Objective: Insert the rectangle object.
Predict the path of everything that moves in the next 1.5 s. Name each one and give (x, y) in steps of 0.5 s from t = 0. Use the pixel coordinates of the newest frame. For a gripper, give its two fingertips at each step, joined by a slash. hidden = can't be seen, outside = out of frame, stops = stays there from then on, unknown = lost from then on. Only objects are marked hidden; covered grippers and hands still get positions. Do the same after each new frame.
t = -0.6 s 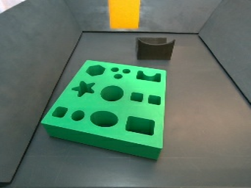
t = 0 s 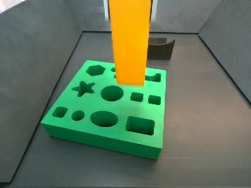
orange rectangular block: (130, 32) (136, 71) (146, 87) (148, 89)
robot gripper: (108, 21)/(152, 22) (114, 64)/(158, 69) (124, 79)/(168, 86) (126, 80)/(169, 89)

